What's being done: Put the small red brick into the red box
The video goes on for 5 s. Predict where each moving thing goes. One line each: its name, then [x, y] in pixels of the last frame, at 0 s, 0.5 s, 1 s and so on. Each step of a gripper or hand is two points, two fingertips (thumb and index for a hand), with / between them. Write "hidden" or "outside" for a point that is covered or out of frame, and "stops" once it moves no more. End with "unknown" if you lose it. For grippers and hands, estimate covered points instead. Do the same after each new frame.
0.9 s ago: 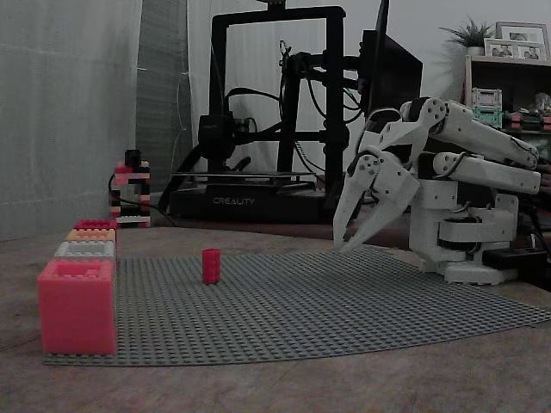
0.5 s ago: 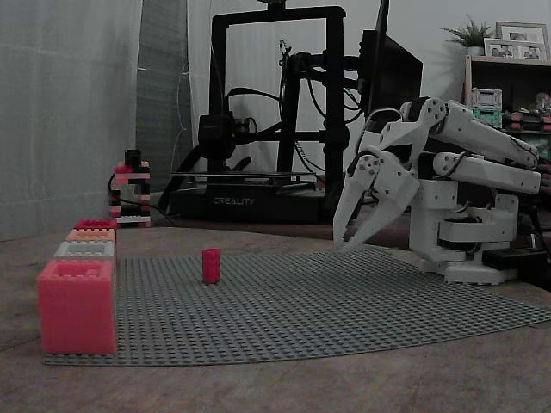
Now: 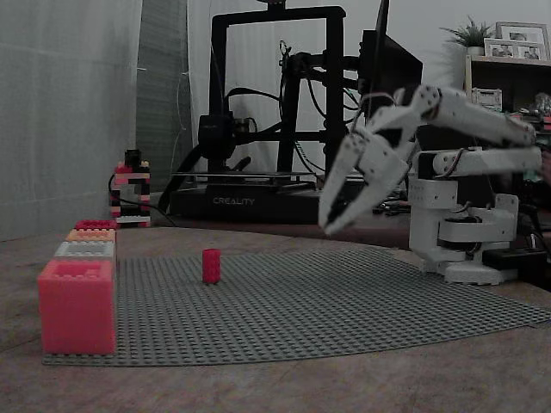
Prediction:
small red brick: [211, 266] [211, 266] [211, 266] [211, 266] [211, 266] [212, 266] [202, 253] [154, 191] [127, 182] [107, 201] hidden
human hand: outside [538, 132]/[522, 136] [524, 129]/[509, 134] [515, 128]/[501, 134] [512, 128]/[498, 136] [510, 129]/[497, 136] [510, 129]/[497, 137] [508, 128]/[496, 137] [501, 132]/[490, 142] [495, 136]/[486, 147] [512, 136]/[502, 145]
gripper: [323, 229]/[323, 229] [275, 228]/[251, 217] [242, 230]/[213, 222] [226, 244]/[198, 239] [222, 259]/[195, 254] [224, 270]/[201, 267] [219, 268]/[214, 267] [159, 199]/[154, 196] [128, 193]/[125, 189] [108, 209]/[105, 205] [105, 219]/[99, 211]

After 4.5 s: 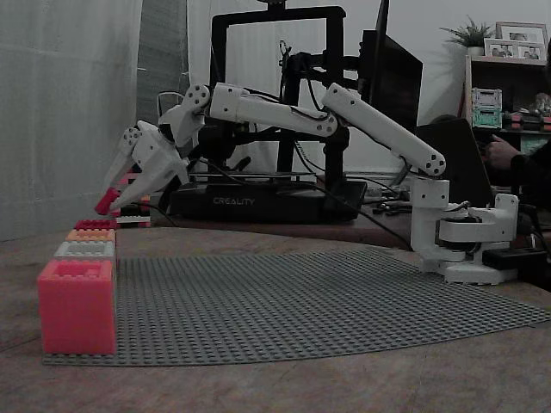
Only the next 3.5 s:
human hand: [495, 136]/[486, 147] [512, 136]/[502, 145] [528, 135]/[517, 143] [545, 135]/[533, 141] outside outside outside outside
gripper: [108, 209]/[105, 205] [105, 219]/[99, 211] [107, 195]/[107, 195] [208, 202]/[208, 202] [328, 246]/[328, 246] [338, 244]/[338, 244] stops

